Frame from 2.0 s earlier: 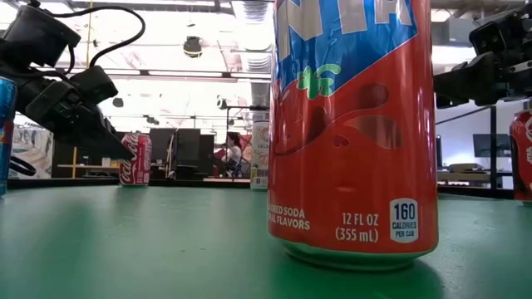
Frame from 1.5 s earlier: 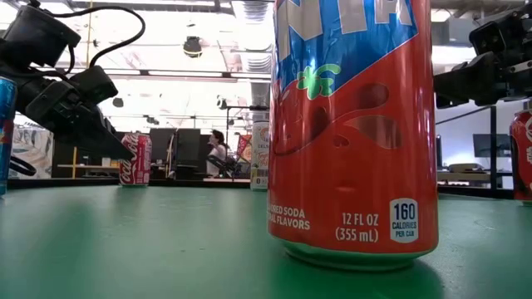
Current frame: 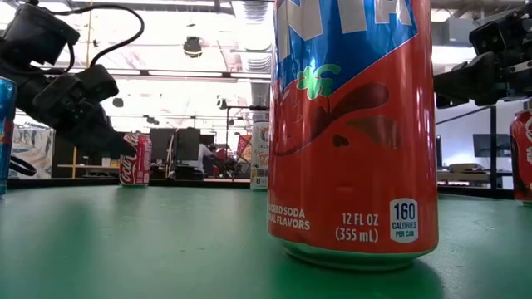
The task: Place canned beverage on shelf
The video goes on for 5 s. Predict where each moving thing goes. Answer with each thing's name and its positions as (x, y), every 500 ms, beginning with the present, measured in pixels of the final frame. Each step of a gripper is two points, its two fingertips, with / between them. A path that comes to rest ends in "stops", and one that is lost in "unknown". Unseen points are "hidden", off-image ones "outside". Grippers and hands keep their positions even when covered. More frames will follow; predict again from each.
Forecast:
robot's left gripper: (133, 151)/(133, 151) (162, 75)/(162, 75) (204, 22)/(204, 22) (225, 20)/(225, 19) (223, 34)/(223, 24) (221, 38)/(222, 24) (221, 38)/(222, 25) (222, 38)/(222, 24) (221, 39)/(221, 25) (221, 39)/(221, 26) (218, 48)/(218, 35)
robot's right gripper: (425, 89)/(424, 89) (424, 53)/(423, 53) outside outside outside (465, 23)/(465, 43) (503, 56)/(506, 69) (530, 93)/outside outside (527, 92)/outside (515, 127)/outside

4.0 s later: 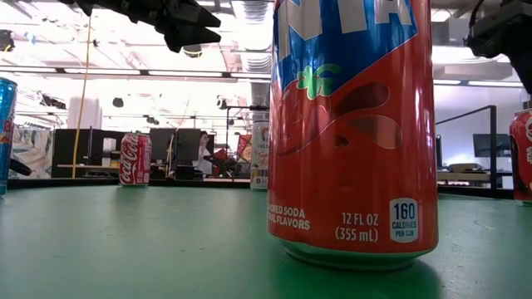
red Coca-Cola can: (527, 156) (527, 156) (527, 156) (502, 135) (456, 96) hidden hidden hidden hidden hidden hidden
robot's left gripper: (221, 39)/(221, 25) (221, 39)/(221, 26) (218, 48)/(218, 35) stops
robot's right gripper: outside (527, 92)/outside (515, 127)/outside (520, 136)/outside (438, 79)/(476, 90) (385, 89)/(408, 95) (393, 124)/(412, 125) (395, 128)/(416, 128) (393, 127)/(414, 129) (384, 127)/(406, 129) (371, 132)/(391, 135)

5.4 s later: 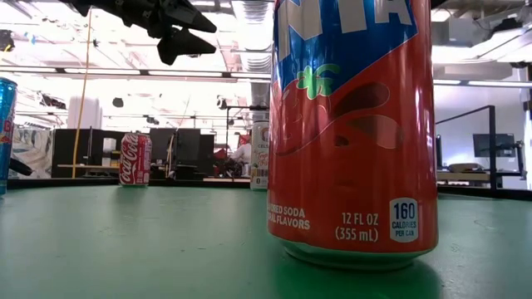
robot's right gripper: (370, 129)/(392, 132) (349, 95)/(370, 102) (356, 112)/(362, 113) (361, 124)/(362, 124) (372, 131)/(373, 131) (390, 133)/(390, 133) (394, 134)/(394, 134) (399, 135)/(399, 135) (403, 135)/(404, 135) (403, 135)/(404, 135) (387, 108)/(389, 109)

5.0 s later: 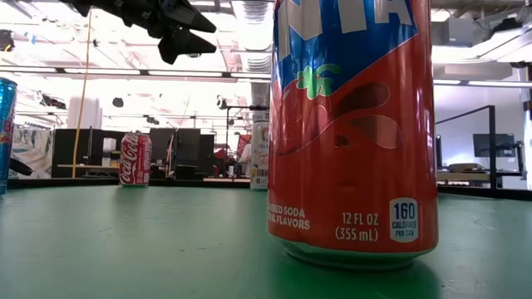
red and blue Fanta can: (352, 125) (352, 125) (352, 125) (352, 125) (352, 125) (352, 125) (352, 125) (351, 124) (351, 124) (318, 85) (285, 19)
robot's left gripper: (216, 49)/(216, 31) (216, 38)/(209, 16) (210, 1)/outside outside outside outside outside (377, 27)/outside (399, 58)/outside (363, 30)/outside outside
robot's right gripper: (387, 108)/(389, 109) (371, 55)/(373, 57) outside outside outside outside outside outside outside outside outside

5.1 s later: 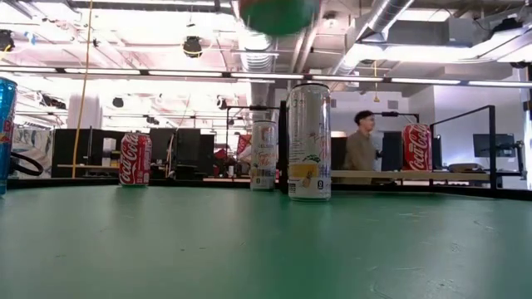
red and blue Fanta can: (279, 5) (318, 13) (351, 52) (349, 92) (347, 131) (341, 135) (337, 139) stops
robot's left gripper: outside outside (355, 40)/(369, 22) (365, 85)/(379, 73) (348, 114)/(361, 106) (340, 120)/(353, 113) (338, 120)/(352, 115) (339, 118)/(355, 113) (341, 104)/(357, 97) (328, 48)/(339, 37) (275, 2)/outside
robot's right gripper: outside outside outside outside outside (402, 20)/(403, 21) (399, 29)/(400, 30) (400, 29)/(400, 30) (396, 28)/(397, 29) (366, 31)/(367, 31) (308, 44)/(308, 45)

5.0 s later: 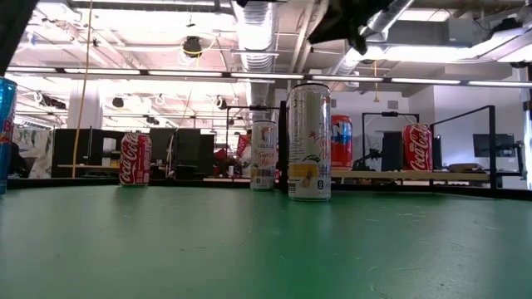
red and blue Fanta can: (337, 142) (337, 142) (337, 142) (340, 143) (347, 145) (350, 145) (356, 146) (365, 146) (369, 147) (374, 147) (377, 147)
robot's left gripper: (275, 2)/outside outside outside stops
robot's right gripper: (308, 44)/(308, 45) (300, 92)/(300, 93) (319, 117)/(320, 117) (329, 126)/(330, 127) (329, 126)/(330, 127) (331, 125)/(331, 125) (345, 129)/(345, 129) (338, 126)/(338, 126) (345, 127)/(346, 128) (355, 130)/(355, 130) (361, 130)/(362, 130)

